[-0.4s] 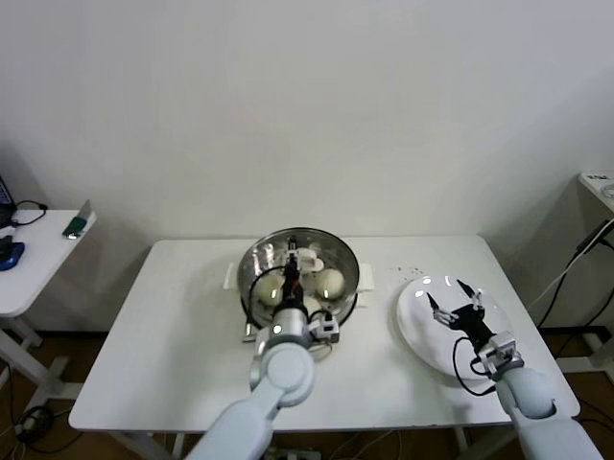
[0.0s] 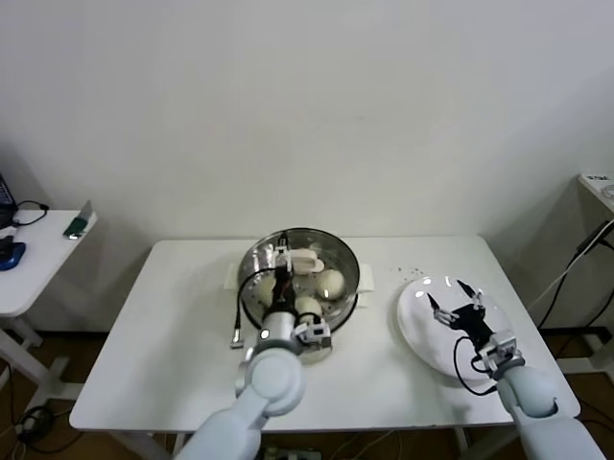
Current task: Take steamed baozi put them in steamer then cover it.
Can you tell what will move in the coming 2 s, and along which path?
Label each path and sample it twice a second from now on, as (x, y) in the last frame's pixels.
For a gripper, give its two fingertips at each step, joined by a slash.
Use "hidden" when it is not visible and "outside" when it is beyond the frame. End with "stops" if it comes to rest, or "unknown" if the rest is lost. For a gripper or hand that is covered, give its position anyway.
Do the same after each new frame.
robot's left gripper: (284, 235)/(289, 261) (269, 240)/(280, 269) (215, 234)/(242, 260) (134, 275)/(180, 285) (120, 321)/(166, 321)

